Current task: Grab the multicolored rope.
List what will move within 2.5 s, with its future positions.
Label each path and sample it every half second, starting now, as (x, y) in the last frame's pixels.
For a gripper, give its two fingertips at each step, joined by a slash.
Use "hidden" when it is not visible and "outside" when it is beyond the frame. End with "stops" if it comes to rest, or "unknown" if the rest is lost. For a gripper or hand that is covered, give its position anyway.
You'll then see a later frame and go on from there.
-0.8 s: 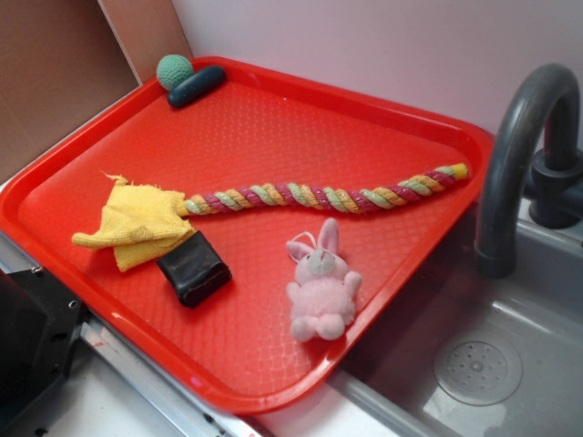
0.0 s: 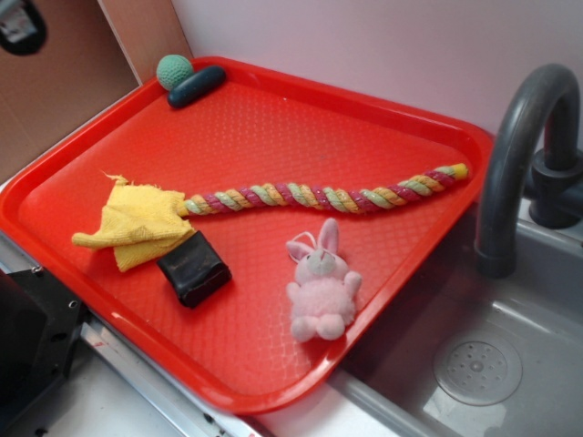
robot's right gripper: (39, 30)/(56, 61) (174, 68)/(169, 105) (234, 132)/(235, 172) (263, 196)/(268, 239) (276, 214)/(280, 256) (278, 225)/(282, 249)

